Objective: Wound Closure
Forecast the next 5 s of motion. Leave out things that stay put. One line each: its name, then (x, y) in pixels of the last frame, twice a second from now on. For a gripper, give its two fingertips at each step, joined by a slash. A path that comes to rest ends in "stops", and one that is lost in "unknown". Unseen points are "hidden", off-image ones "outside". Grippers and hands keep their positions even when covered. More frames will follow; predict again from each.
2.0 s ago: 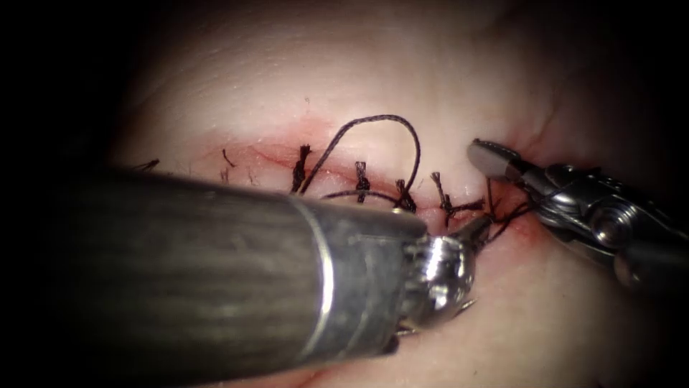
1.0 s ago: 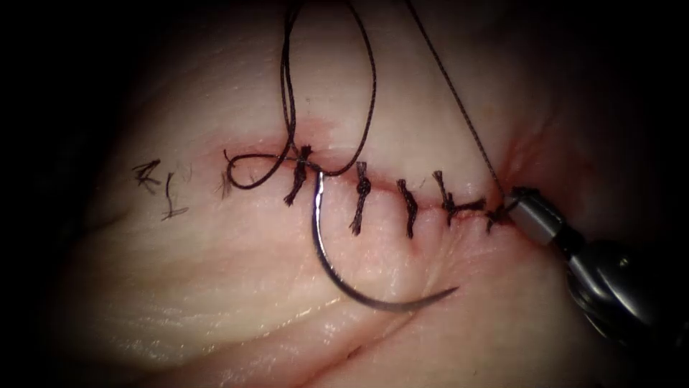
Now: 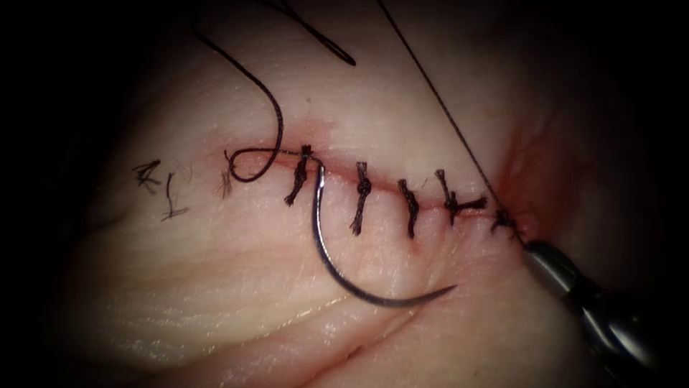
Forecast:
black suture thread: (318, 70) (341, 73) (359, 78) (369, 84) (378, 89) (363, 88) (364, 102) (387, 128) (397, 138) stops
short black suture tail: (524, 244) (531, 232) (535, 225) hidden hidden (533, 244) (533, 244) (532, 244) (532, 244) hidden (532, 242)
left gripper: outside outside outside outside outside outside outside (357, 10)/(395, 149) (450, 88)/(489, 226) (569, 199)/(584, 277) (551, 213)/(558, 272)
right gripper: (532, 244)/(525, 252) (570, 220)/(537, 259) (574, 195)/(525, 250) (527, 168)/(479, 219) (480, 141)/(433, 187) (494, 130)/(449, 177) (562, 154)/(523, 204) (637, 194)/(608, 246) (658, 209)/(625, 269) (654, 203)/(613, 274) (658, 205)/(618, 273)

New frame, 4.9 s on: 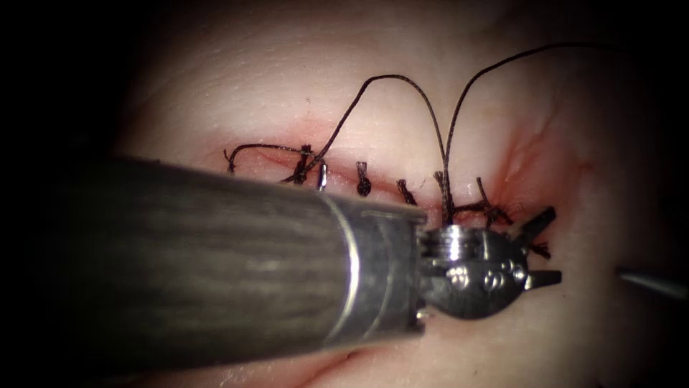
black suture thread: (398, 136) (398, 136) (398, 137) (397, 141) (396, 142) (396, 146) (396, 149) stops
short black suture tail: (532, 244) (534, 236) (530, 226) (504, 208) (493, 203) hidden hidden hidden hidden (288, 58) (291, 109)
left gripper: (552, 212)/(560, 277) (544, 217)/(548, 253) (532, 216)/(534, 230) (504, 193)/(505, 208) (490, 189)/(492, 203) (497, 205)/(498, 218) (508, 213)/(508, 226) (516, 213)/(517, 226) (400, 126)/(402, 138) (286, 51)/(290, 65) (289, 100)/(294, 128)
right gripper: (659, 205)/(619, 273) (655, 204)/(615, 273) (637, 199)/(597, 271) (558, 178)/(526, 254) (495, 169)/(466, 244) (456, 159)/(438, 234) (455, 158)/(436, 234) (473, 166)/(442, 244) (557, 166)/(518, 240) (636, 165)/(591, 235) (630, 165)/(587, 233)

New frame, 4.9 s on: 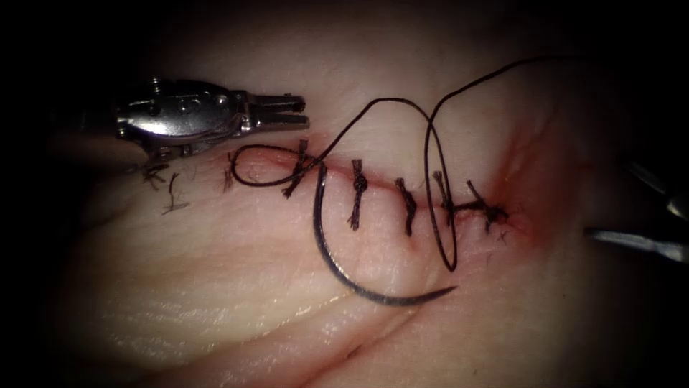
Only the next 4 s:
short black suture tail: (301, 111) (251, 102) (263, 88) (269, 80) stops
left gripper: (304, 102)/(308, 121) (230, 93)/(239, 155) (185, 46)/(195, 74) (242, 99)/(247, 124) (293, 143)/(295, 194) (284, 132)/(287, 208) (269, 117)/(273, 215) (271, 117)/(276, 217) (273, 118)/(277, 219)
right gripper: (631, 165)/(587, 233) (624, 165)/(586, 236) (629, 165)/(589, 238) (638, 175)/(595, 247) (618, 180)/(580, 258) (601, 180)/(569, 262) (602, 183)/(569, 265) (580, 190)/(549, 273) (565, 197)/(534, 279)

